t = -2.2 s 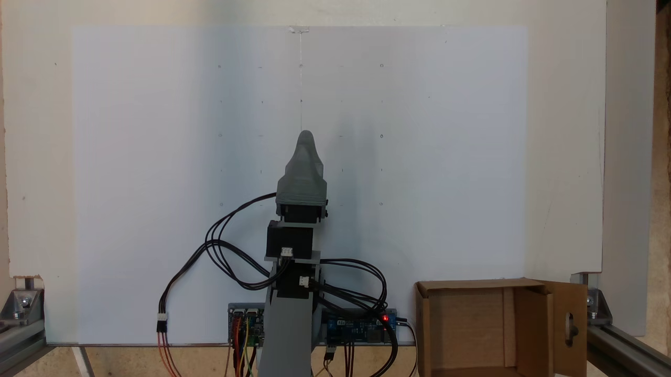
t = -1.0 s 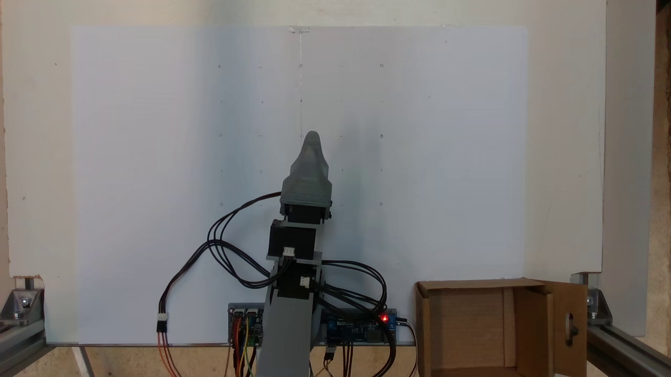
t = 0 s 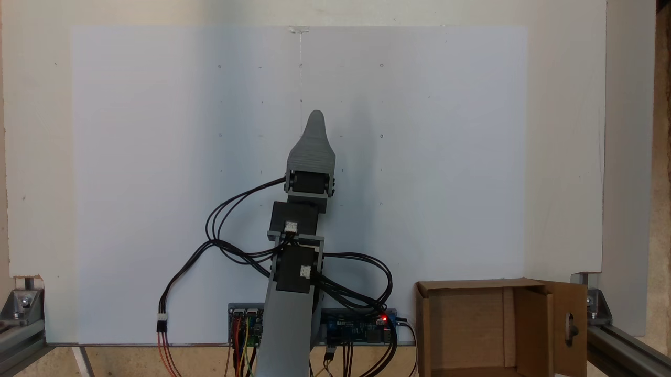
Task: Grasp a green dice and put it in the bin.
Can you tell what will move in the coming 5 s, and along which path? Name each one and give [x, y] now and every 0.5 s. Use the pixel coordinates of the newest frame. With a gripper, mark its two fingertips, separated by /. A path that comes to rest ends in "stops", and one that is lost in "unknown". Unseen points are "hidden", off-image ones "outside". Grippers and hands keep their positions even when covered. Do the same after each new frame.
gray robot gripper: [312, 160]/[309, 186] [311, 172]/[307, 199] [309, 181]/[305, 210] [306, 179]/[302, 214] [302, 177]/[299, 218] [300, 181]/[297, 222] [299, 181]/[297, 223] [300, 177]/[296, 220] [302, 173]/[297, 218] stops

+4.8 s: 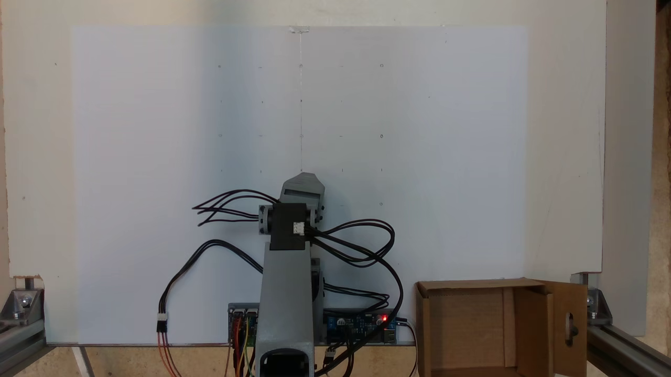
green dice: hidden hidden hidden hidden hidden hidden hidden [462, 267] [483, 340] [494, 336] [493, 336]
gray robot gripper: [305, 174]/[300, 218] [306, 175]/[300, 218] [306, 176]/[300, 219] [306, 180]/[300, 219] [304, 192]/[300, 219] [308, 186]/[303, 215] [348, 190]/[337, 218] [475, 264]/[447, 274] [497, 347]/[466, 340] [518, 309]/[476, 311] [498, 143]/[475, 170]

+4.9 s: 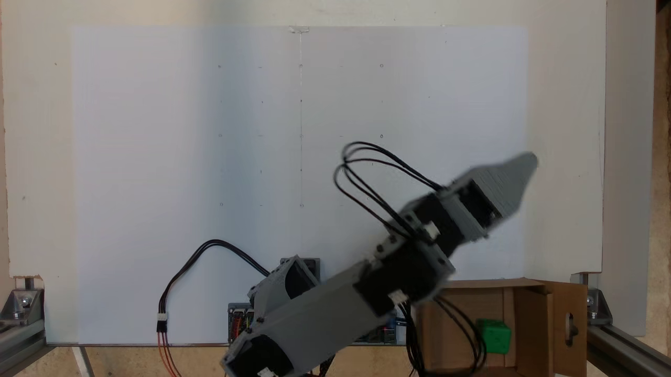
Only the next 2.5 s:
gray robot gripper: [535, 156]/[507, 184] [349, 92]/[343, 112] [310, 101]/[309, 114] [313, 119]/[312, 128] [310, 126]/[309, 134] [308, 132]/[307, 138]

